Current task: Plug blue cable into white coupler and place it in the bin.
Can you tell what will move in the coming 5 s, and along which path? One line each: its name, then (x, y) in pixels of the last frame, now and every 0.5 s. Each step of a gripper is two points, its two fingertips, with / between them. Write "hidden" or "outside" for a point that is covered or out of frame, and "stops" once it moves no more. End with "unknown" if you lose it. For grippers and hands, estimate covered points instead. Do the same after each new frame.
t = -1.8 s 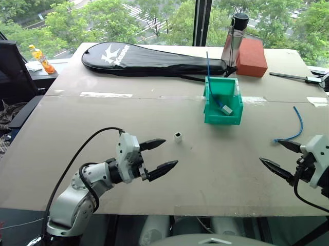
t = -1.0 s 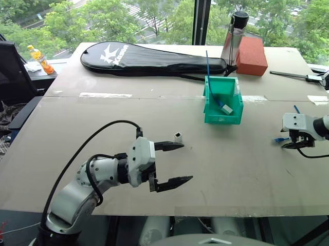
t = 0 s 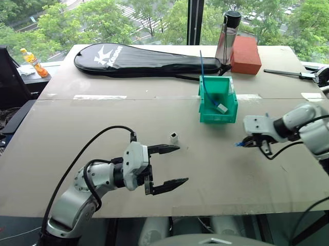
blue cable: (260, 135) (239, 138) (239, 139) (240, 139) (240, 139) (241, 140) (251, 128) (268, 99) (268, 99) (270, 96) (269, 94)
left gripper: (180, 148)/(189, 178) (173, 146)/(182, 174) (187, 138)/(194, 164) (202, 136)/(208, 159) (210, 139)/(214, 159) (212, 145)/(215, 156) (218, 138)/(220, 142) (227, 113)/(229, 119) (225, 112)/(227, 118) (224, 111)/(226, 117) (206, 103)/(211, 120)
right gripper: (242, 141)/(242, 146) (217, 138)/(217, 154) (237, 139)/(229, 163) (262, 150)/(245, 174) (274, 157)/(254, 180) (275, 160)/(255, 182) (268, 151)/(248, 167) (246, 123)/(234, 124) (232, 108)/(229, 114) (228, 107)/(228, 113) (228, 108)/(228, 112)

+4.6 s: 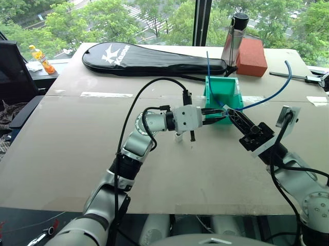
blue cable: (270, 95) (269, 94) (269, 95) (268, 96) (269, 92) (227, 89) (211, 93) (203, 98) (197, 102) (197, 106) (193, 110)
white coupler: (178, 137) (178, 137) (178, 137) (178, 137) (182, 136) (203, 139) (207, 140) stops
left gripper: (224, 111)/(226, 117) (201, 101)/(207, 121) (190, 116)/(197, 131) (178, 130)/(187, 141) (184, 133)/(189, 138) (205, 137)/(209, 142) (209, 138)/(213, 144) (209, 138)/(212, 144) stops
right gripper: (228, 108)/(228, 113) (228, 108)/(228, 112) (228, 109)/(228, 114) (228, 111)/(228, 115) (229, 115)/(228, 119) (219, 121)/(217, 125) (213, 125)/(211, 129) (210, 128)/(208, 132) (207, 130)/(205, 135) (208, 133)/(206, 137) (205, 135)/(204, 140)

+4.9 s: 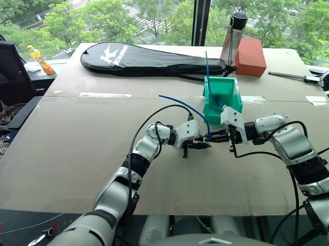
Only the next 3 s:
blue cable: (193, 109) (190, 113) (186, 106) (200, 58) (212, 53) (212, 75) (212, 92)
white coupler: (206, 141) (205, 142) (203, 135) (216, 100) (224, 93) (225, 104) (226, 113)
left gripper: (208, 139)/(211, 146) (207, 140)/(210, 146) (206, 133)/(209, 139) (219, 98)/(223, 103) (218, 88)/(224, 94) (197, 90)/(207, 99) (171, 100)/(184, 113)
right gripper: (206, 135)/(205, 140) (204, 136)/(203, 140) (211, 117)/(205, 132) (240, 119)/(224, 135) (262, 124)/(241, 139) (270, 118)/(249, 134) (276, 112)/(256, 132)

